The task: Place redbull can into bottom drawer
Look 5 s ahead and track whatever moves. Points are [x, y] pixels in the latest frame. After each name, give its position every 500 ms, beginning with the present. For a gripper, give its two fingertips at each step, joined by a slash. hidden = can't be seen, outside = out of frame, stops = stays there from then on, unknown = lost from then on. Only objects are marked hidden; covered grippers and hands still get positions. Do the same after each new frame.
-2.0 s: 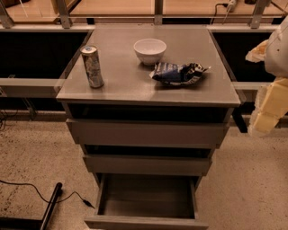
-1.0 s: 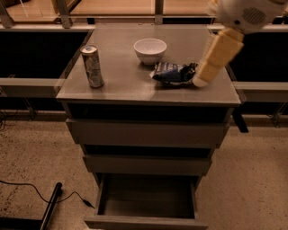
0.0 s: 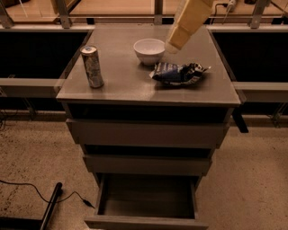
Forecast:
robot gripper with tan fingers: [170, 50]/[185, 0] [151, 62]/[163, 5] [136, 75]/[152, 22] [130, 73]/[147, 21] [122, 73]/[138, 22] [105, 69]/[121, 21] [92, 66]/[108, 22] [86, 66]/[102, 24] [81, 68]/[97, 26] [78, 70]/[91, 35] [76, 63]/[81, 49]

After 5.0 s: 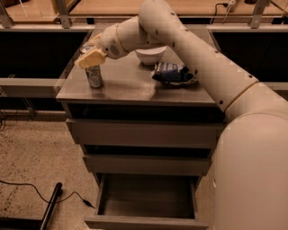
silver Red Bull can: [92, 67] [98, 63] [103, 60] [115, 66] [138, 91] [146, 99] [147, 109] [162, 132] [165, 140] [166, 151] [171, 181]
robot gripper with tan fingers: [76, 63]/[81, 49] [83, 60]/[87, 45] [89, 57]/[93, 41] [101, 63]/[104, 47] [123, 91]/[126, 74] [132, 99]/[134, 82] [133, 107]/[137, 92] [150, 131]/[154, 116] [155, 139]/[158, 124] [156, 151]/[159, 136] [163, 181]/[166, 168]

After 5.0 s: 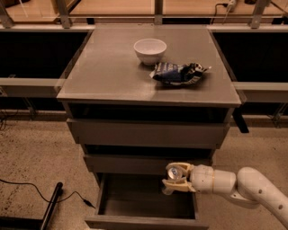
silver Red Bull can: [171, 181] [171, 182] [167, 186] [162, 189] [161, 190] [161, 192] [161, 195] [160, 197] stops
robot gripper with tan fingers: [163, 181]/[166, 168] [163, 182]/[167, 169] [159, 185]/[164, 174] [155, 188]/[160, 178] [154, 188]/[159, 178] [154, 192]/[158, 181] [154, 196]/[158, 185] [154, 199]/[157, 188] [153, 201]/[156, 190] stops

